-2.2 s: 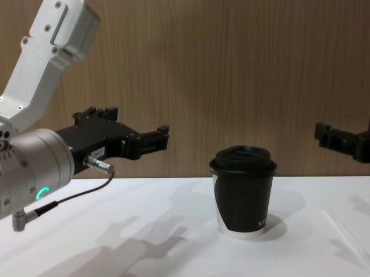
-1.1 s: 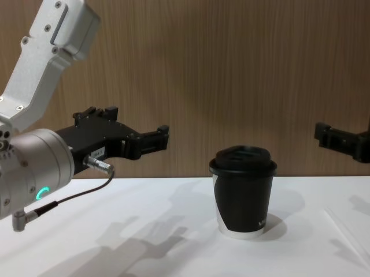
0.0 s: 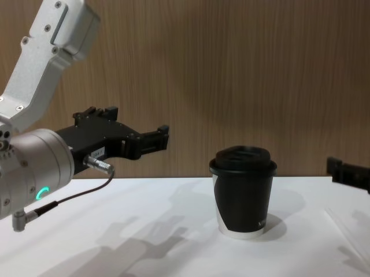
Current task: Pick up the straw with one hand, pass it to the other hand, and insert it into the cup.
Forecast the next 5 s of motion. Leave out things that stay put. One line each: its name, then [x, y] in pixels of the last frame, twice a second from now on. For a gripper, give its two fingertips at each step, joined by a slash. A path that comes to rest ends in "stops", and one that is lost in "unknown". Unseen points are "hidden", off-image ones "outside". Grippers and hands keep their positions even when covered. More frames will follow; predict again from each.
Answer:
white straw: [353, 243] [353, 243] [353, 243] [353, 243] [353, 243] [353, 243] [353, 243] [353, 243] [353, 243] [351, 243] [341, 243]
right gripper: [330, 166]/[369, 155] [324, 193]/[369, 181] [324, 208]/[369, 196] [331, 222]/[369, 211] [334, 238]/[369, 226] [334, 245]/[369, 233] [332, 249]/[369, 237] [332, 252]/[369, 239] [332, 254]/[369, 242] [341, 254]/[369, 247] [352, 254]/[365, 251]

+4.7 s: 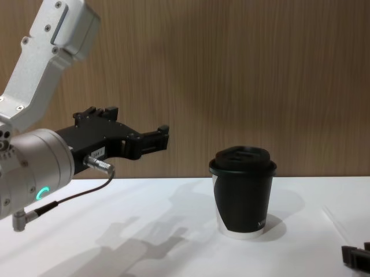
white straw: [350, 243] [334, 244] [340, 221] [346, 185] [354, 130] [352, 75] [351, 33] [345, 30] [338, 26] [335, 24] [334, 24]
left gripper: [114, 113]/[165, 131] [114, 113]/[165, 131] [114, 113]/[165, 131] [114, 113]/[165, 131] [114, 113]/[165, 131] [114, 113]/[165, 131] [114, 113]/[165, 131] [117, 113]/[168, 132] [121, 113]/[171, 133] [135, 115]/[182, 136] [151, 110]/[193, 131]
right gripper: [345, 254]/[369, 249] [356, 254]/[362, 253] [363, 234]/[367, 233] [367, 222]/[369, 221] outside outside outside outside [346, 29]/[350, 28] stops

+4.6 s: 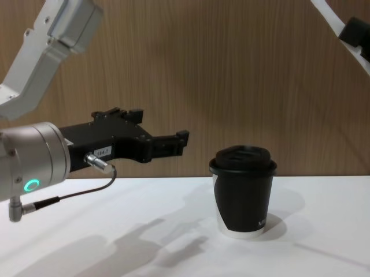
left gripper: [139, 116]/[185, 137] [154, 109]/[195, 130] [164, 82]/[203, 98] [189, 58]/[232, 65] [211, 39]/[258, 36] [225, 24]/[277, 17] [235, 10]/[288, 6] [243, 0]/[295, 0] [253, 0]/[303, 0] [264, 0]/[312, 0] [270, 0]/[313, 0]

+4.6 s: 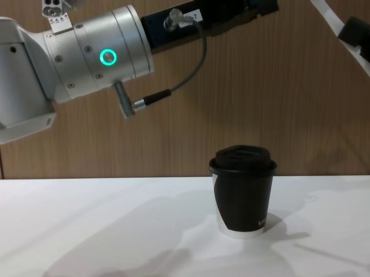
white straw: [334, 24] [334, 24] [334, 25] [332, 26] [330, 27] [326, 31] [313, 38] [290, 47] [269, 57] [256, 58] [243, 58]
left gripper: [266, 0]/[314, 0] [271, 0]/[313, 0] [276, 0]/[312, 0] [286, 0]/[304, 0] [292, 0]/[299, 0] [294, 0]/[298, 0] [289, 5]/[293, 5] [277, 17]/[280, 17] [265, 29]/[268, 29] [256, 29]/[259, 29] [244, 27]/[247, 27]
right gripper: [344, 28]/[347, 27] [344, 28]/[347, 27] [344, 28]/[347, 27] [344, 28]/[347, 27] [344, 28]/[347, 26] [338, 28]/[349, 23] [331, 29]/[352, 20] [329, 31]/[353, 20] stops

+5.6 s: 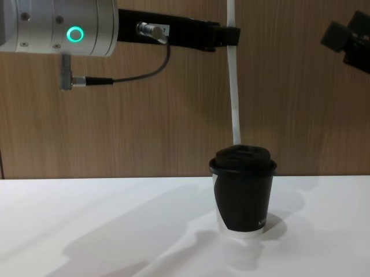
white straw: [232, 66] [231, 73] [229, 77] [227, 79] [228, 80] [229, 80] [230, 81] [228, 84] [231, 95] [240, 129] [242, 147]
left gripper: [235, 36]/[238, 36] [234, 44]/[236, 44] [231, 49]/[234, 50] [229, 52]/[232, 53] [230, 54]/[233, 54] [231, 54]/[234, 54] [231, 55]/[234, 55] [230, 58]/[232, 59] [230, 63]/[236, 64] [228, 65]/[247, 69] [221, 67]/[256, 73]

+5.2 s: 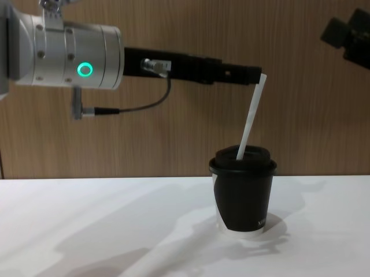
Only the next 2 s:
left gripper: [219, 68]/[258, 75] [205, 80]/[244, 95] [198, 76]/[239, 95] [210, 61]/[256, 81] [219, 51]/[265, 73]
right gripper: [327, 29]/[354, 17] [316, 15]/[345, 14] [294, 12]/[330, 17] [282, 6]/[321, 14] [274, 5]/[314, 15]

